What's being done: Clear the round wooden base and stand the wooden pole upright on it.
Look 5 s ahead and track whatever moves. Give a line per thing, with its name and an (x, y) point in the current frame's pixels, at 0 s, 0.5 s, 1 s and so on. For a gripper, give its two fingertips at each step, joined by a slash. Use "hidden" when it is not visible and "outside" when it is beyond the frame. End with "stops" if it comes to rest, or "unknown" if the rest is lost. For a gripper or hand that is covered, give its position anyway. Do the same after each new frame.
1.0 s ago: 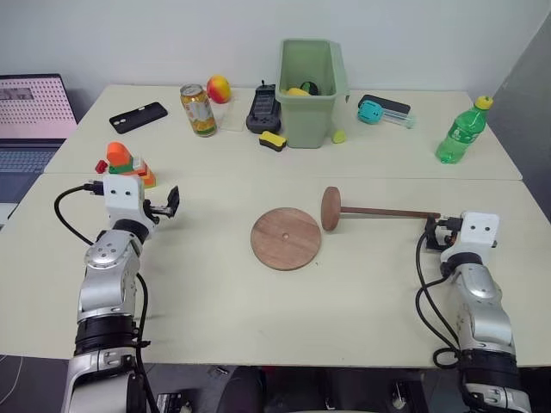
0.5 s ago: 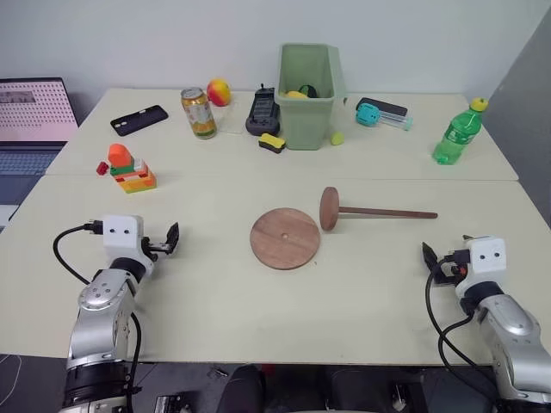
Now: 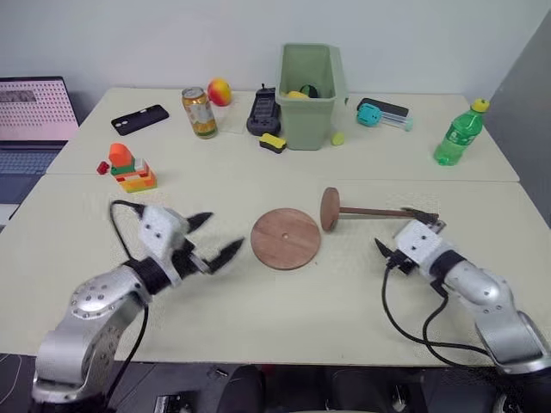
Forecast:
wooden pole with round disc top: (365, 211) (365, 211) (365, 211) (365, 211) (365, 211) (357, 201) (292, 129) (271, 128) (279, 152) (283, 160) (275, 161)
left gripper: (244, 238)/(213, 213) (283, 259)/(257, 223) (295, 262)/(270, 222) (307, 266)/(283, 221) (315, 268)/(289, 225) (312, 269)/(286, 227) (272, 282)/(238, 252) (257, 288)/(220, 260) (255, 288)/(219, 259) (256, 287)/(220, 258) (256, 284)/(220, 255)
right gripper: (375, 238)/(402, 208) (363, 233)/(380, 202) (361, 231)/(367, 200) (358, 230)/(355, 198) (350, 225)/(351, 212) (340, 207)/(342, 199) (269, 139)/(271, 130) (246, 134)/(250, 126) (258, 156)/(261, 150) (263, 167)/(266, 160) (257, 168)/(260, 161)

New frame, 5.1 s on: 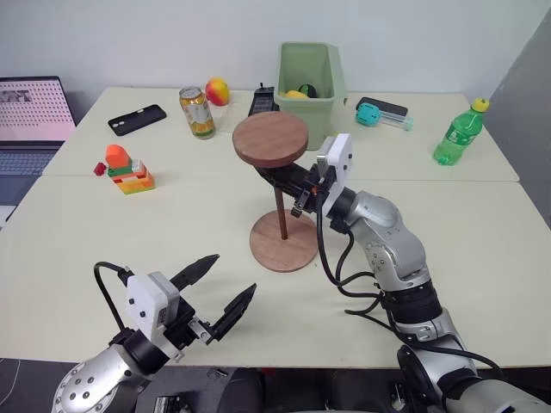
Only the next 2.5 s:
wooden pole with round disc top: (274, 161) (279, 181) (273, 178) (273, 178) (275, 175) (276, 171)
left gripper: (256, 283)/(220, 255) (256, 283)/(220, 256) (256, 280)/(219, 253) (256, 276)/(218, 250) (258, 273)/(220, 247) (260, 271)/(222, 245)
right gripper: (256, 168)/(259, 161) (264, 188)/(267, 181) (256, 180)/(259, 173) (255, 185)/(260, 176) (252, 198)/(265, 181) (249, 212)/(269, 185)

